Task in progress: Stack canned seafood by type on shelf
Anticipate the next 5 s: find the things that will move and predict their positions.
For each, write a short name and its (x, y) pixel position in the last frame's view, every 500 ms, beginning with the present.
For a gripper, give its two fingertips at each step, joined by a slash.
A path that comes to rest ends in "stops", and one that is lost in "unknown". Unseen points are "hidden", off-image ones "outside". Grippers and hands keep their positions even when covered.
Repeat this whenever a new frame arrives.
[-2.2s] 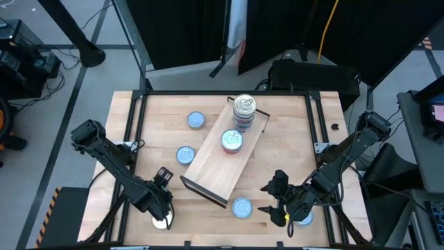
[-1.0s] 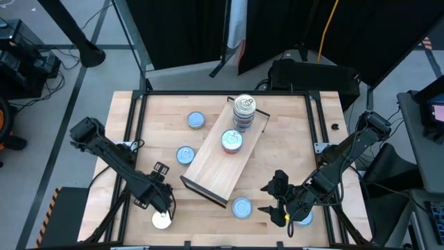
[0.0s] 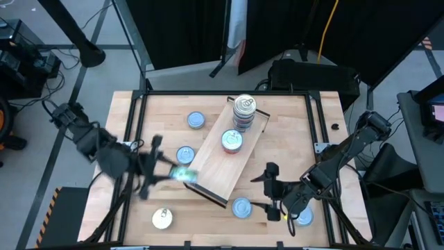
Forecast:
green-label tuna can: (184, 174) (202, 171) (220, 168) stops
robot's left gripper: (181, 168)/(179, 178) (207, 163)/(206, 170) (216, 164)/(218, 168) (216, 158)/(220, 164) (213, 149)/(216, 158) (198, 135)/(203, 146) (206, 136)/(207, 142) (211, 146)/(211, 149) (215, 148)/(215, 149) (214, 141)/(215, 142) (217, 144)/(217, 144)
robot's right gripper: (250, 203)/(251, 183) (256, 179)/(259, 158) (250, 173)/(254, 156) (250, 178)/(254, 161) (237, 169)/(241, 154) (232, 166)/(234, 157) (229, 162)/(229, 161) (229, 161)/(229, 161) (231, 160)/(231, 160) (231, 155)/(231, 155) (232, 149)/(232, 149)

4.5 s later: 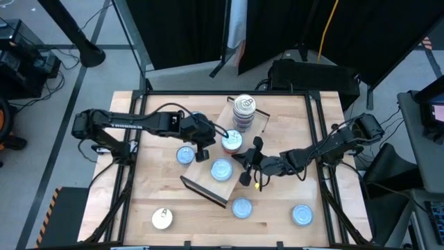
green-label tuna can: (221, 170) (221, 170) (221, 170) (221, 170) (221, 170) (222, 170) (224, 165) (226, 157) stops
robot's left gripper: (214, 141)/(215, 142) (217, 144)/(217, 144) (221, 139)/(221, 139) (221, 138)/(221, 138) (210, 145)/(210, 146) (213, 179)/(213, 180) (219, 174)/(219, 175) (219, 165)/(219, 165) (216, 162)/(216, 163) (207, 181)/(207, 182) (203, 184)/(203, 185)
robot's right gripper: (231, 155)/(231, 155) (232, 149)/(232, 149) (232, 148)/(232, 148) (231, 148)/(231, 148) (232, 147)/(232, 147) (232, 147)/(232, 147) (238, 157)/(238, 157) (249, 170)/(249, 170) (257, 189)/(257, 189) (258, 211)/(258, 211) (250, 217)/(250, 217)

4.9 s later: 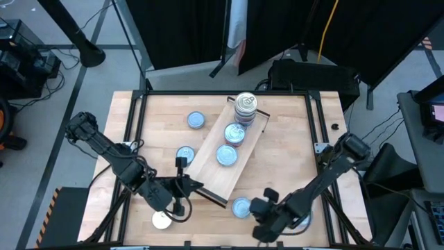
robot's left gripper: (204, 184)/(204, 185) (193, 183)/(193, 183) (190, 186)/(190, 187) stops
robot's right gripper: (254, 216)/(254, 216) (251, 217)/(251, 217) (251, 218)/(251, 218) (248, 215)/(248, 215) (250, 213)/(250, 213) (251, 212)/(251, 212) (256, 212)/(256, 212) (256, 214)/(256, 214) (266, 217)/(266, 215) (261, 235)/(251, 217) (253, 221)/(243, 205)

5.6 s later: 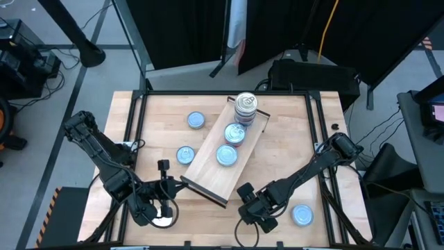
green-label tuna can: hidden (253, 223) (239, 170) (225, 158) (223, 156) (224, 155) (225, 153) (225, 152) (226, 152) (228, 153) (230, 154)
robot's left gripper: (188, 184)/(188, 184) (189, 178)/(190, 179) (191, 166)/(191, 167) (187, 162)/(187, 163) (182, 163)/(182, 164) (181, 163)/(181, 164) stops
robot's right gripper: (252, 217)/(246, 207) (256, 222)/(253, 216) (247, 181)/(245, 172) (226, 163)/(228, 157) (226, 157)/(229, 153) (227, 156)/(230, 154) (227, 154)/(230, 153) (226, 156)/(232, 153) (228, 158)/(234, 155) (236, 156)/(242, 154) (257, 186)/(259, 178)

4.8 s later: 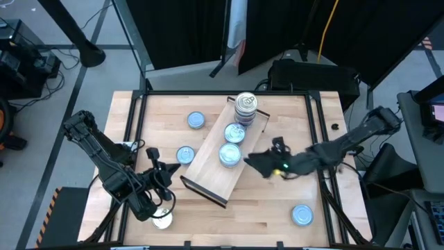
robot's left gripper: (181, 164)/(181, 165) (178, 163)/(179, 164) (187, 149)/(188, 150) (190, 143)/(191, 143) (190, 144)/(191, 145) (175, 144)/(175, 145) (169, 149)/(169, 149) (173, 151)/(173, 152) (175, 154)/(175, 155) stops
robot's right gripper: (243, 159)/(247, 155) (274, 216)/(277, 210) (246, 189)/(248, 187) (238, 167)/(238, 167) (235, 164)/(235, 164) (250, 177)/(250, 177) (269, 174)/(269, 174) stops

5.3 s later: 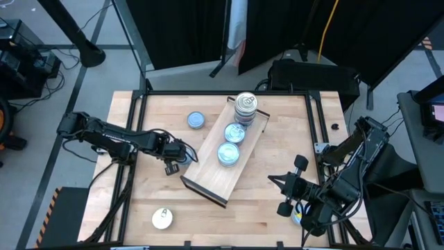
blue-label pull-tab can: (185, 156) (184, 156) hidden hidden hidden hidden hidden hidden hidden hidden (194, 165)
robot's left gripper: (173, 155)/(174, 156) (172, 156)/(172, 157) (168, 159)/(168, 160) (162, 162)/(163, 163) (163, 158)/(163, 160) (168, 144)/(161, 155) (170, 139)/(160, 148) (172, 135)/(162, 143) (168, 138)/(163, 142) (159, 142)/(157, 149) (178, 143)/(175, 152)

